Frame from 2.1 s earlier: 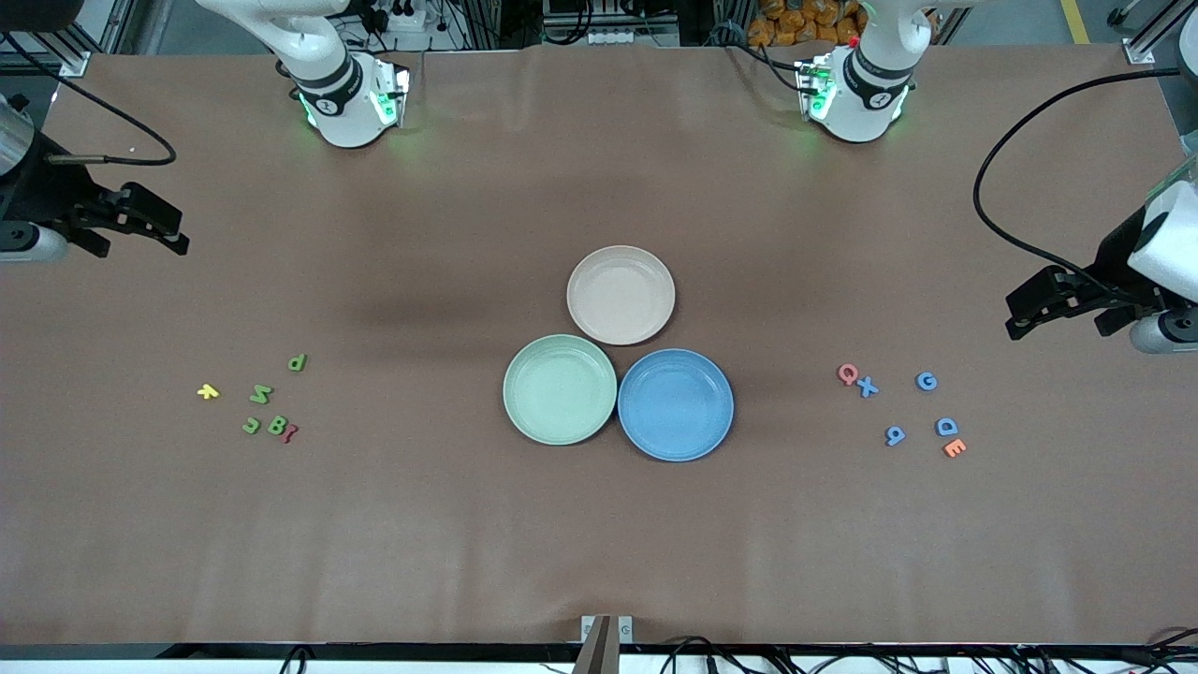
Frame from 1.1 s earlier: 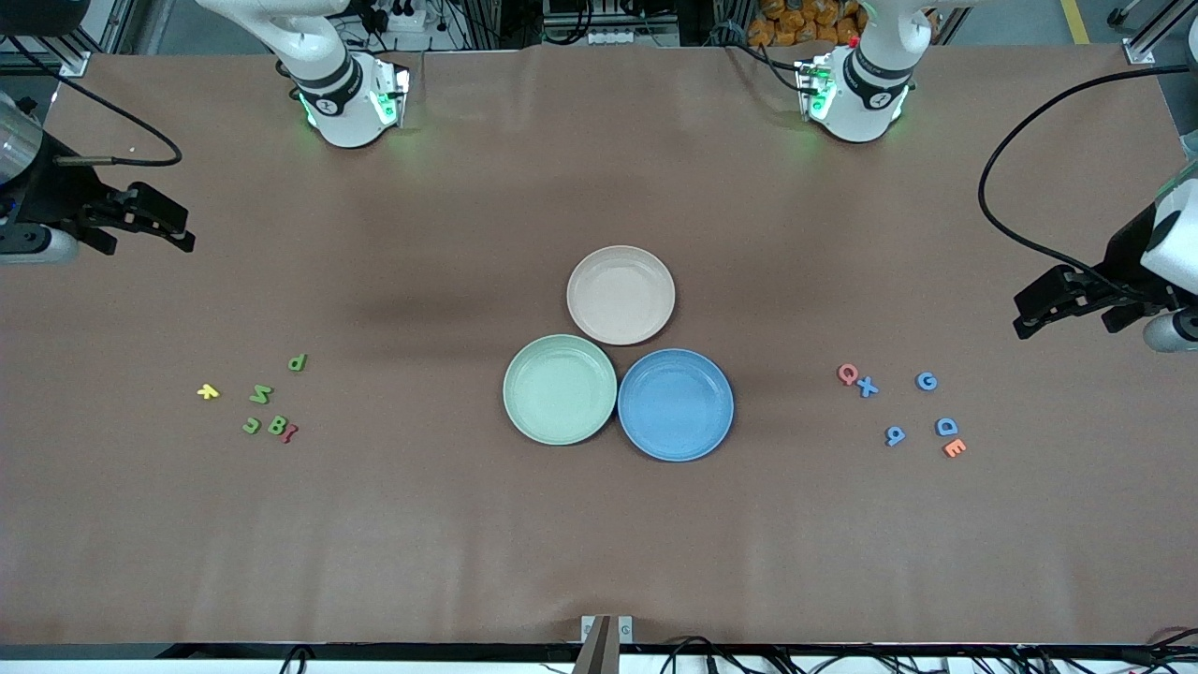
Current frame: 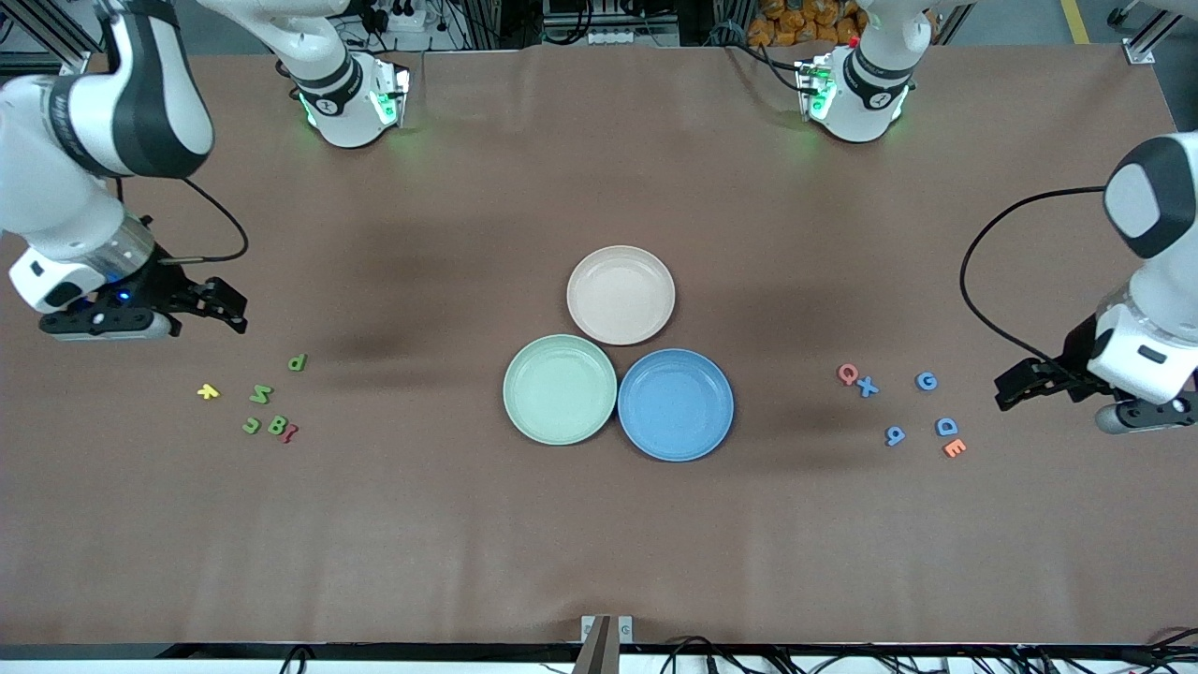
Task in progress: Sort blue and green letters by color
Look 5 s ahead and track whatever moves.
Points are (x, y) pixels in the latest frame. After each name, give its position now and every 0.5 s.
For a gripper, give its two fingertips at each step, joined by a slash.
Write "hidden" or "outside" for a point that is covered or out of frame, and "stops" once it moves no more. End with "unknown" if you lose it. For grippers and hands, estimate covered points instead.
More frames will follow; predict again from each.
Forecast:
green letter P: (298, 361) (298, 361) (298, 361) (298, 361) (298, 361) (298, 361) (298, 361) (298, 361) (304, 364) (363, 370) (468, 369)
robot's left gripper: (1003, 406)/(1068, 397) (967, 387)/(1025, 381) (956, 379)/(1012, 377) (927, 404)/(978, 403) (910, 398)/(958, 396) (900, 390)/(948, 389) (902, 388)/(949, 386) (901, 383)/(946, 380) (903, 384)/(949, 381) (904, 385)/(950, 382) (913, 387)/(941, 386)
robot's right gripper: (181, 331)/(242, 329) (216, 350)/(270, 349) (245, 360)/(292, 361) (263, 357)/(303, 358) (271, 359)/(308, 361) (280, 361)/(311, 362) (284, 362)/(309, 363) (291, 363)/(304, 363) (291, 366)/(305, 367) (346, 373)/(359, 377) (454, 365)/(466, 371)

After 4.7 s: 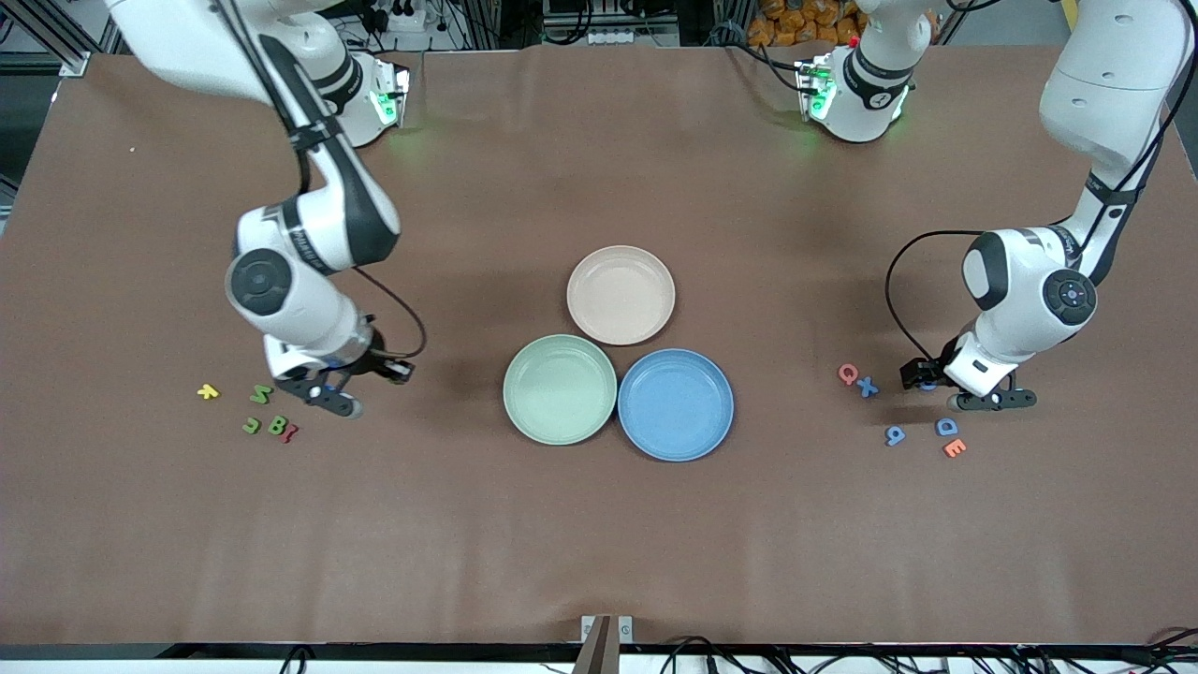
green letter P: (401, 371) (513, 368) (574, 371) (577, 386) stops
robot's left gripper: (906, 386)/(948, 383) (915, 388)/(939, 386) (919, 389)/(937, 388) (924, 395)/(942, 394) (911, 393)/(932, 394) (848, 380)/(869, 379) (800, 370)/(822, 366) (748, 373)/(768, 368) (703, 386)/(723, 380) (693, 401)/(712, 394) (682, 401)/(701, 395)
robot's right gripper: (387, 372)/(400, 378) (497, 364)/(509, 371) (557, 368)/(569, 375) (555, 372)/(577, 387) (531, 373)/(572, 401) (435, 371)/(485, 394) (314, 350)/(369, 364) (224, 354)/(278, 358) (208, 371)/(260, 374) (219, 389)/(258, 395) (236, 393)/(270, 400)

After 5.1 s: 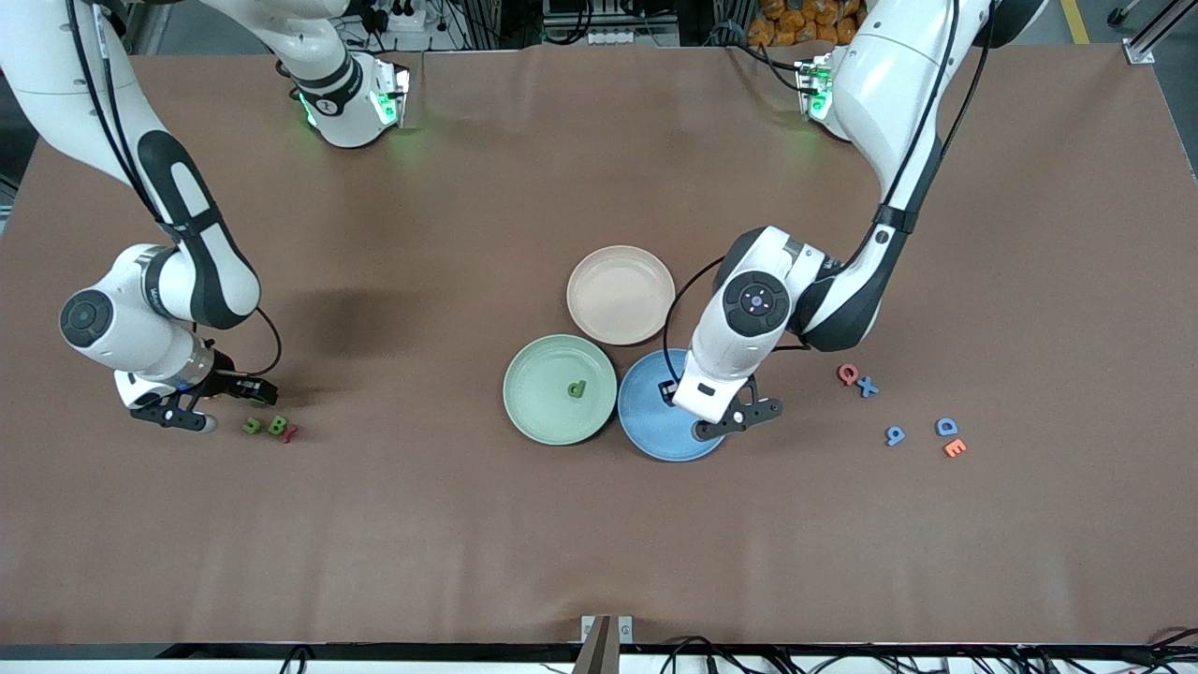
robot's left gripper: (680, 402)/(703, 394) (674, 406)/(716, 392) (731, 425)/(773, 414) (815, 440)/(858, 436) (868, 442)/(911, 441) (876, 447)/(918, 447) (875, 446)/(916, 446) (873, 440)/(913, 440) (874, 437)/(913, 436) (876, 439)/(910, 438) (886, 441)/(903, 440)
robot's right gripper: (239, 393)/(271, 399) (238, 394)/(268, 400) (243, 395)/(269, 400) (246, 400)/(262, 402) (278, 402)/(295, 406) (403, 390)/(419, 399) (515, 376)/(529, 386) (551, 369)/(565, 379) (532, 371)/(570, 399) (425, 391)/(472, 414) (294, 385)/(346, 394)

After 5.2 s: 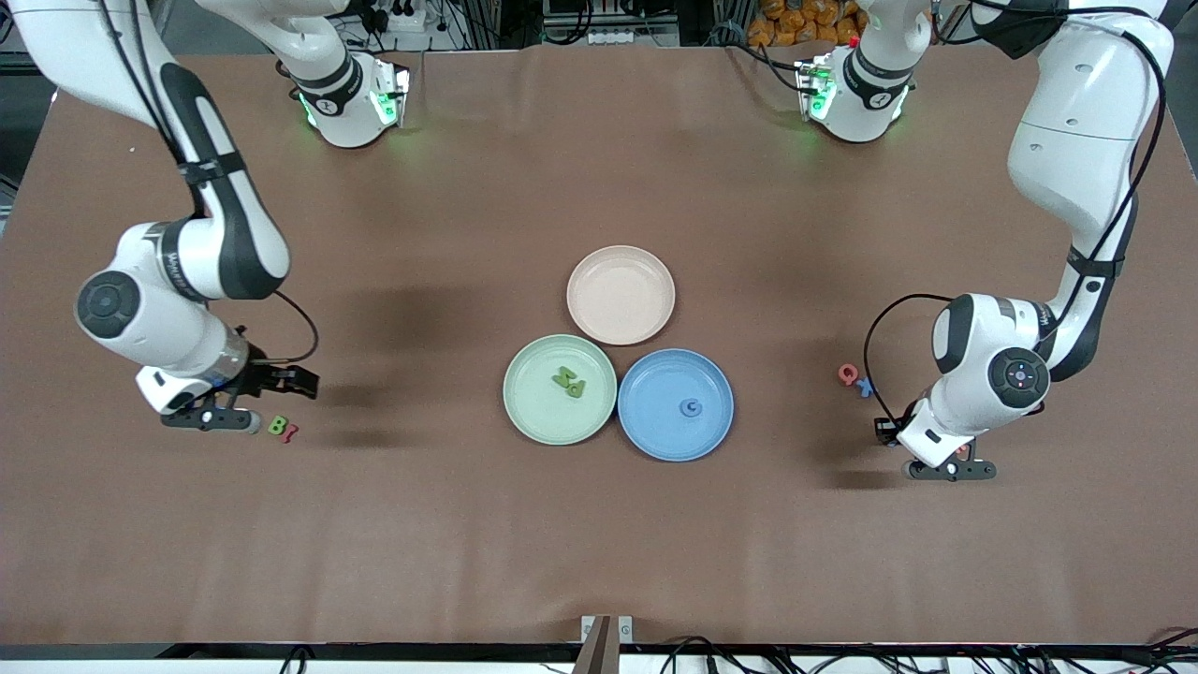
blue letter P: (895, 436) (885, 438) (846, 426) (773, 406) (720, 389) (691, 383) (680, 389) (678, 395) stops
robot's left gripper: (886, 440)/(903, 440) (880, 446)/(897, 446) (844, 434)/(863, 434) (776, 411)/(794, 408) (726, 393)/(744, 388) (698, 385)/(716, 380) (690, 392)/(707, 386) (693, 396)/(710, 391) (690, 400)/(707, 394) (683, 405)/(718, 392) (729, 422)/(765, 412)
robot's right gripper: (260, 392)/(312, 393) (216, 410)/(268, 390) (223, 420)/(263, 388) (241, 427)/(268, 394) (230, 432)/(254, 401) (236, 430)/(258, 402) (235, 436)/(256, 409) (235, 437)/(254, 411) (238, 436)/(254, 414) (244, 433)/(252, 422) (254, 429)/(264, 418)

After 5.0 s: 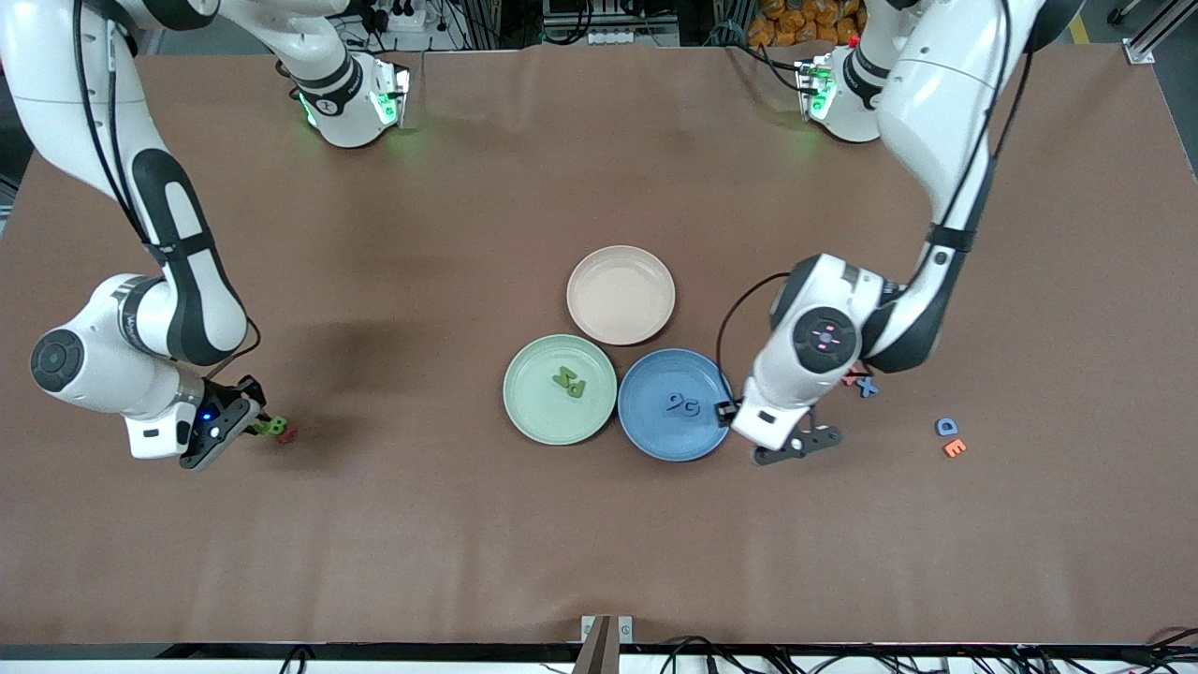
green letter U: (258, 427) (314, 414) (414, 391) (495, 371) (541, 368) (554, 382) stops
robot's left gripper: (729, 422)/(765, 412) (824, 427)/(860, 422) (866, 421)/(902, 416) (856, 418)/(891, 413) (853, 412)/(888, 408) (852, 405)/(886, 401) (852, 400)/(887, 396) stops
robot's right gripper: (254, 429)/(264, 418) (308, 416)/(320, 408) (410, 393)/(424, 390) (491, 363)/(505, 363) (538, 364)/(551, 366) (546, 374)/(560, 377) (516, 379)/(565, 390) (404, 390)/(458, 387) (305, 399)/(352, 371) (254, 403)/(294, 366) (251, 408)/(279, 370)

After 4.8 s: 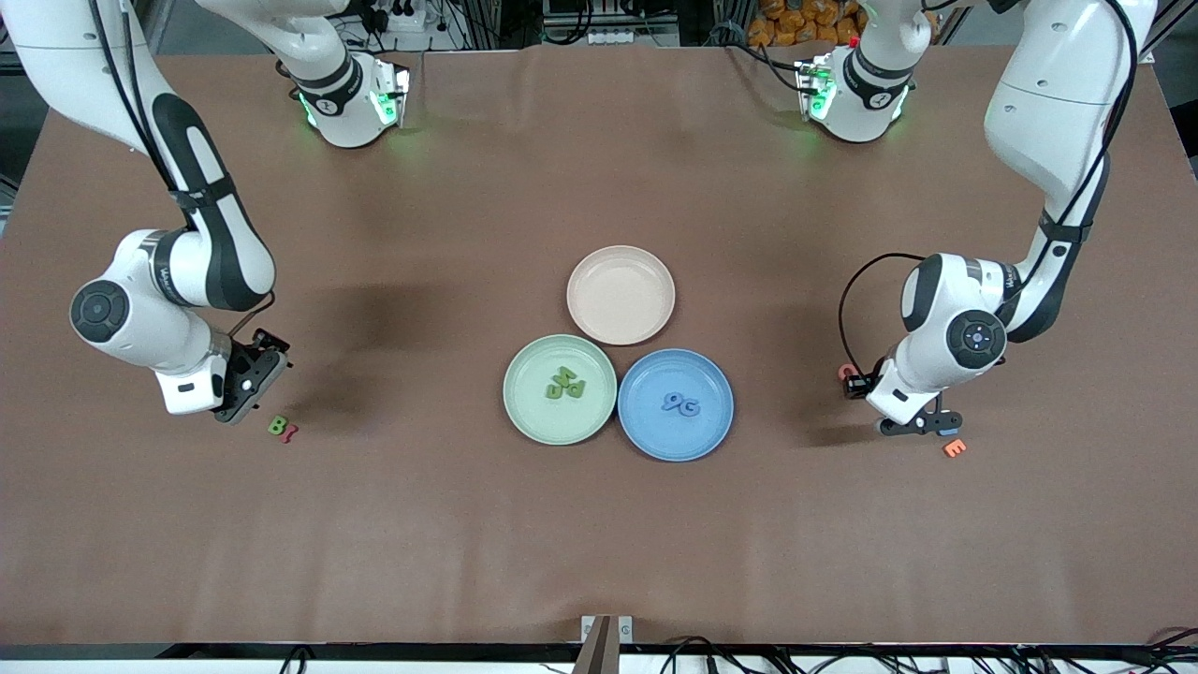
green letter B: (277, 425) (277, 425) (277, 425) (277, 425) (277, 425) (277, 425) (277, 425) (276, 425) (284, 424) (344, 409) (410, 397)
robot's left gripper: (852, 394)/(881, 390) (852, 391)/(881, 388) (853, 392)/(877, 389) (854, 392)/(874, 389) (857, 392)/(873, 390) (870, 398)/(886, 396) (875, 407)/(893, 405) (832, 405)/(850, 402) (784, 396)/(803, 392) (737, 386)/(755, 381) (696, 385)/(713, 378)
robot's right gripper: (254, 403)/(285, 365) (244, 420)/(272, 381) (251, 428)/(276, 391) (251, 436)/(277, 400) (259, 439)/(283, 404) (264, 439)/(287, 407) (267, 435)/(285, 411) (267, 437)/(279, 422) (274, 432)/(287, 417) (338, 417)/(353, 406) (415, 394)/(433, 388)

